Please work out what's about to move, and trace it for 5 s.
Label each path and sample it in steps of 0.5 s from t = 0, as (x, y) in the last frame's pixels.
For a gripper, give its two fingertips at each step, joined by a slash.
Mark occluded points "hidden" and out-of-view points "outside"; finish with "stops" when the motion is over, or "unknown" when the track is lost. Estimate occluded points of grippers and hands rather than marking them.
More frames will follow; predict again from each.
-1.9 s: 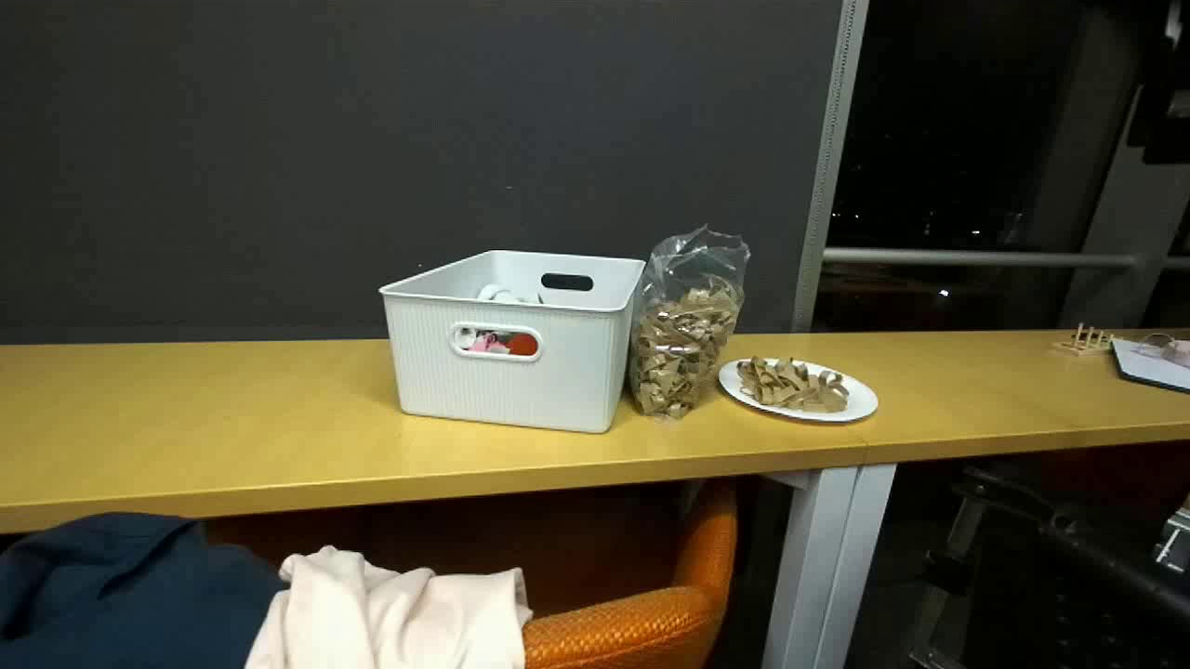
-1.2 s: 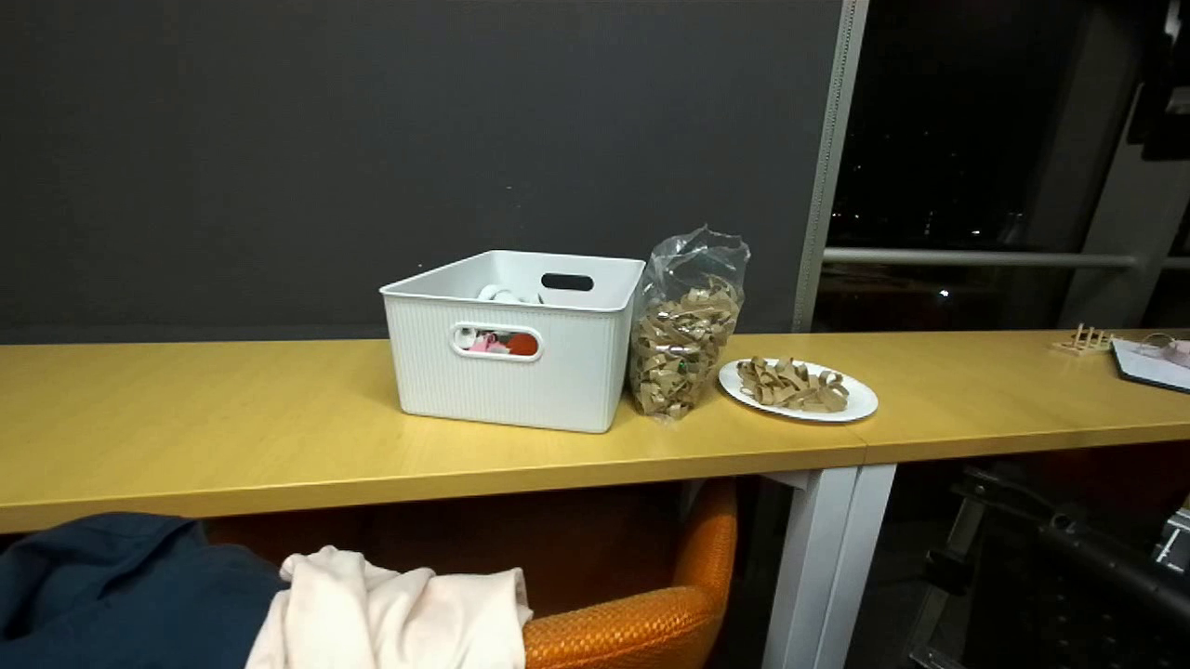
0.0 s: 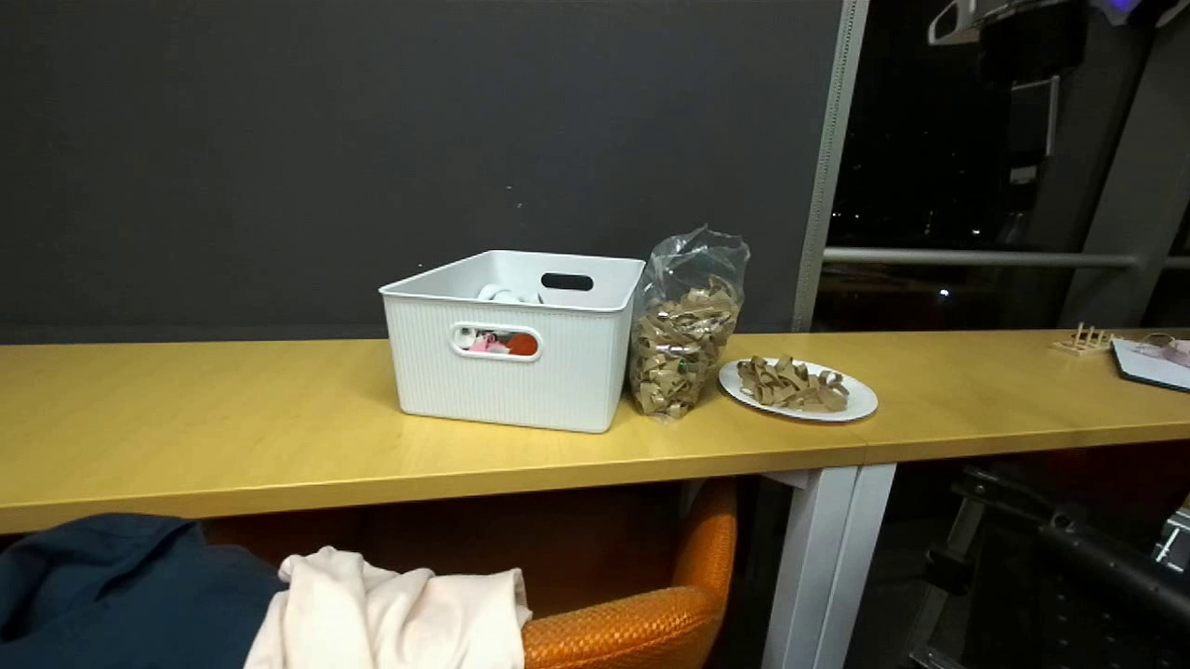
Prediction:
gripper: (1017, 207)/(1021, 214) (984, 243)/(983, 257) (983, 242)/(979, 255) (967, 264)/(956, 275) (903, 301)/(889, 315) (843, 327)/(826, 344) (822, 340)/(817, 360) (828, 342)/(825, 363) (805, 354)/(802, 376) (782, 366)/(780, 389) (779, 382)/(777, 399)

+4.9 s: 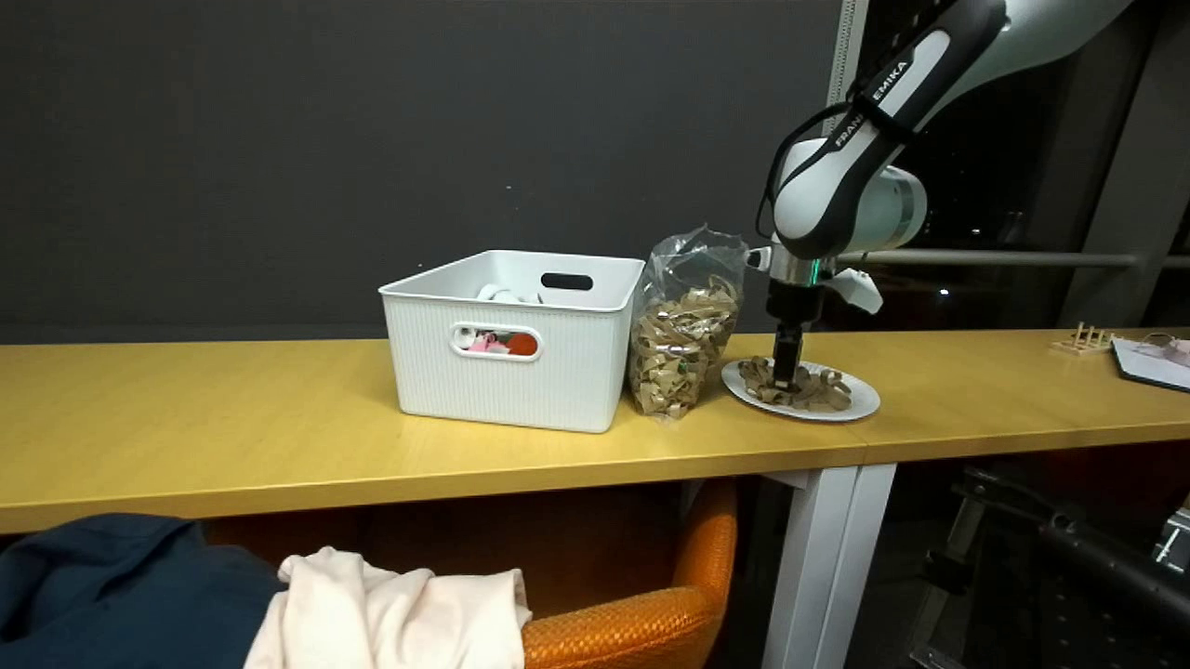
large clump of tan rubber bands: (783, 383) (779, 378) (779, 366) (797, 313) (817, 249) (807, 209) (783, 202) (742, 206) (711, 237) (706, 244) (700, 260)
gripper: (780, 379)/(778, 399) (776, 386)/(775, 393) (777, 370)/(776, 373) (792, 319)/(790, 321) (819, 244)/(816, 245) (808, 207)/(805, 208) (784, 195)/(783, 197) (741, 202)/(740, 204) (710, 235)/(710, 237) (701, 247)/(701, 250) (706, 239)/(704, 248)

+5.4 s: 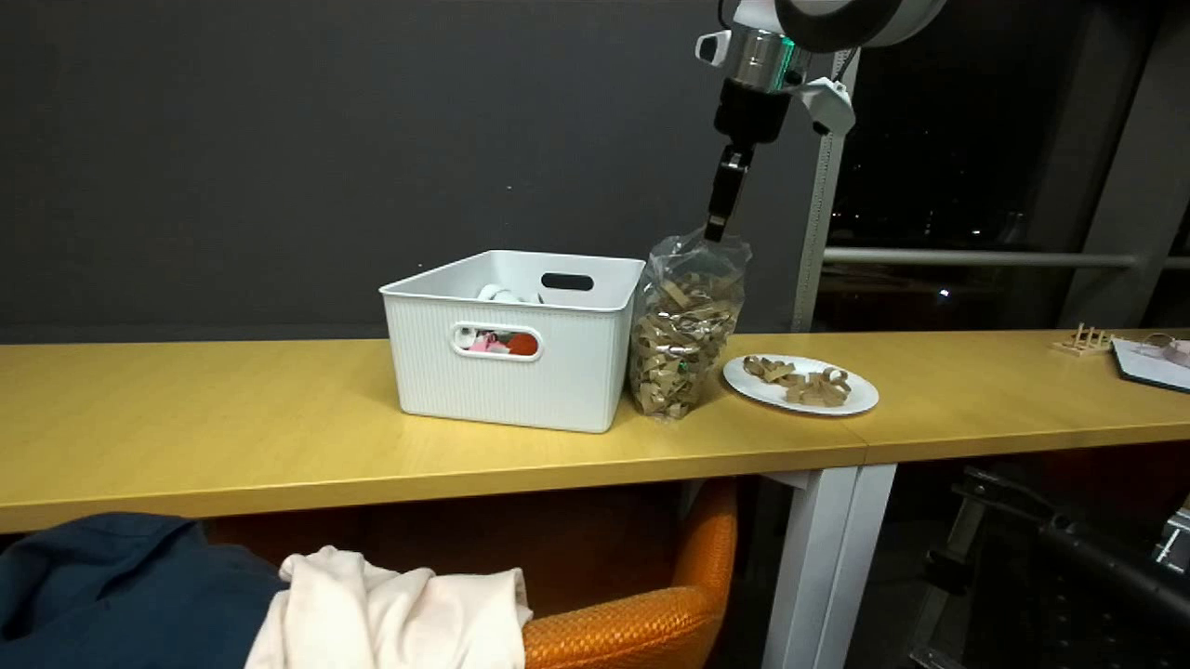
clump of tan rubber bands: (813, 385) (813, 385) (813, 385) (813, 385) (813, 385) (813, 385) (809, 383) (803, 381) (803, 344) (815, 260) (780, 209)
gripper: (718, 218)/(711, 238) (791, 215)/(777, 236) (899, 274)/(880, 290) (867, 321)/(848, 339) (831, 365)/(813, 386) (821, 369)/(803, 390) (808, 381)/(797, 394) (797, 385)/(796, 387) (802, 353)/(800, 354) (819, 261)/(816, 262) (791, 183)/(789, 185)

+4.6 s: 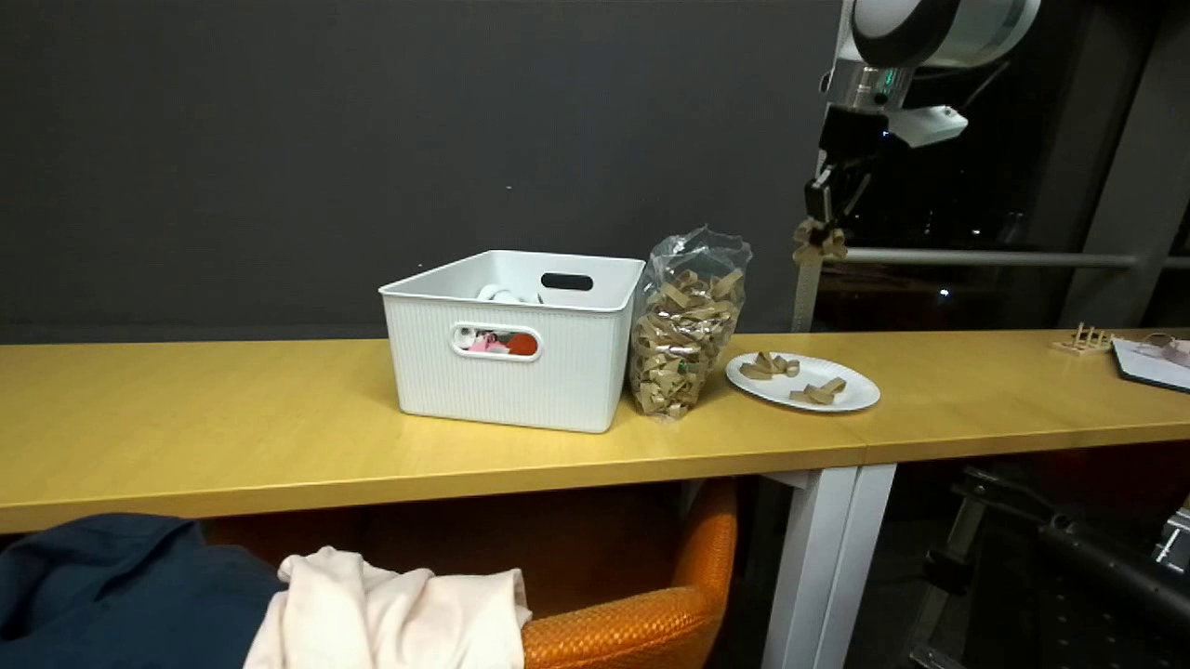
clump of tan rubber bands: (818, 242) (770, 201) (738, 210) (725, 241) (711, 246) (700, 255) (699, 277) stops
gripper: (819, 242)/(817, 243) (778, 177)/(775, 179) (734, 210)/(732, 212) (732, 245)/(730, 247) (711, 242)/(709, 244) (704, 240)/(695, 247) (718, 227)/(695, 245) (822, 218)/(791, 234) (884, 268)/(855, 271) (862, 317)/(835, 312) (817, 337)/(786, 335)

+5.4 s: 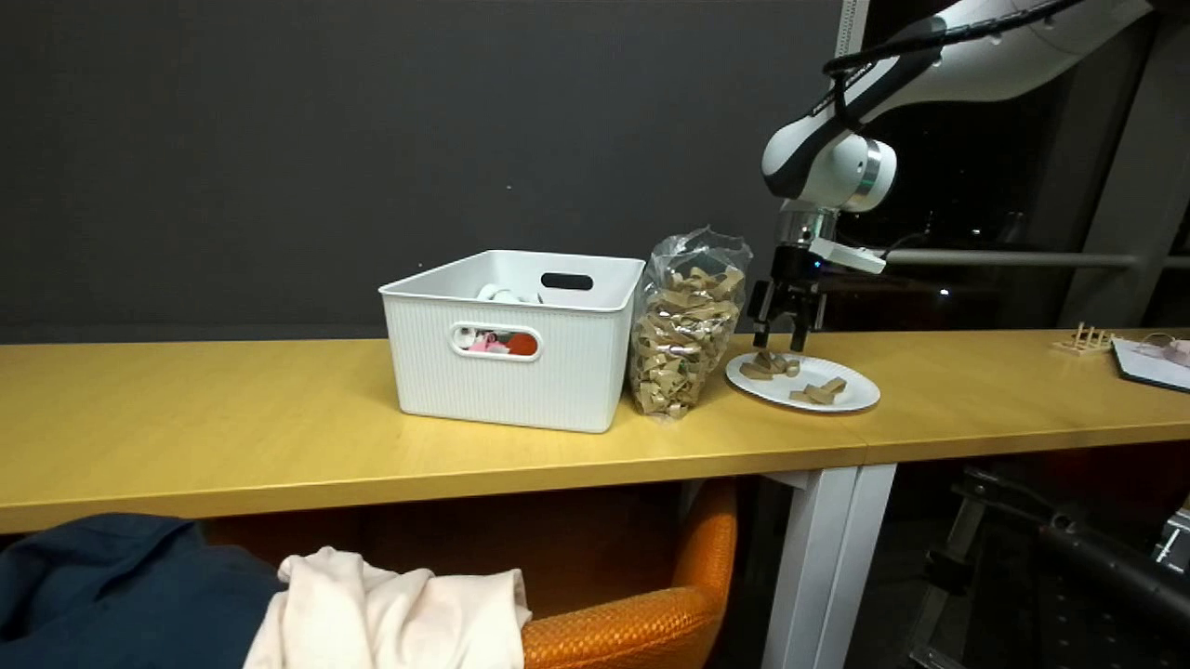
small clump of tan rubber bands: (775, 364) (775, 364) (774, 365) (768, 368) (767, 365) (769, 331) (766, 280) (759, 250) (752, 223) (734, 214) (705, 227)
gripper: (796, 351)/(762, 348) (793, 358)/(757, 356) (794, 370)/(758, 369) (778, 373)/(762, 374) (770, 370)/(769, 370) (777, 338)/(775, 338) (767, 282)/(766, 283) (754, 222)/(752, 223) (753, 197)/(751, 198) (742, 219)/(740, 220) (710, 228)/(708, 229)

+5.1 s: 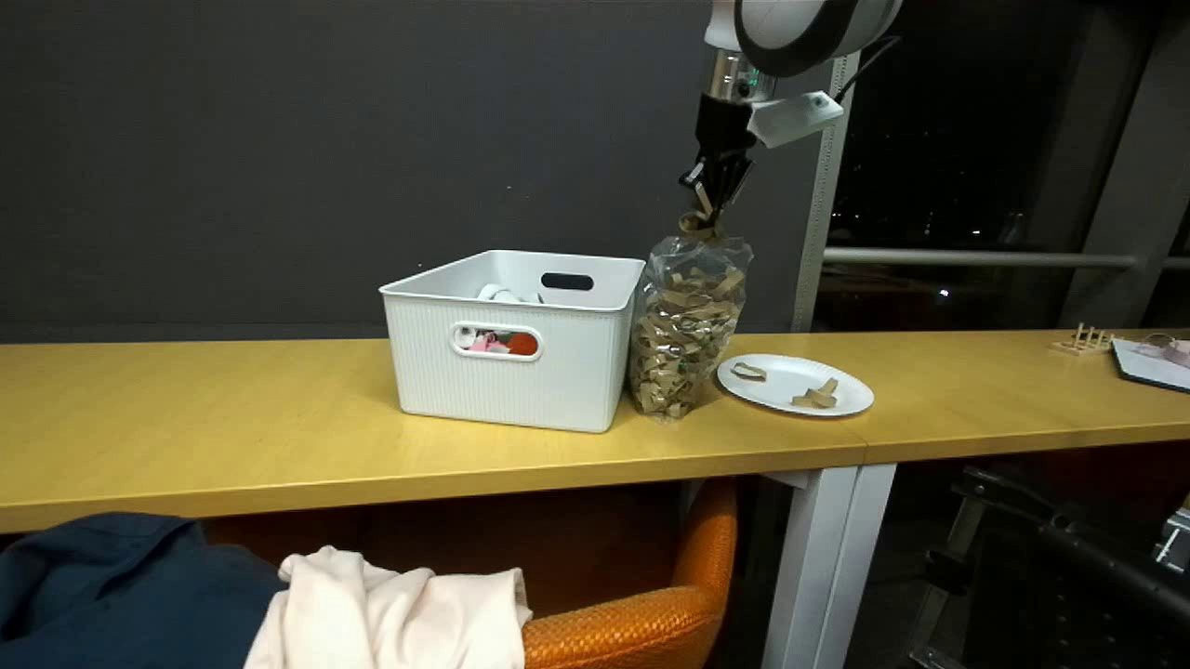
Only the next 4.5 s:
small clump of tan rubber bands: (701, 229) (696, 242) (701, 256) (701, 279) stops
gripper: (706, 230)/(705, 231) (700, 243)/(699, 244) (716, 235)/(703, 243) (740, 210)/(704, 228) (867, 229)/(825, 244) (893, 284)/(860, 294) (852, 354)/(822, 369) (831, 368)/(801, 386) (832, 382)/(799, 399) (828, 389)/(802, 401)

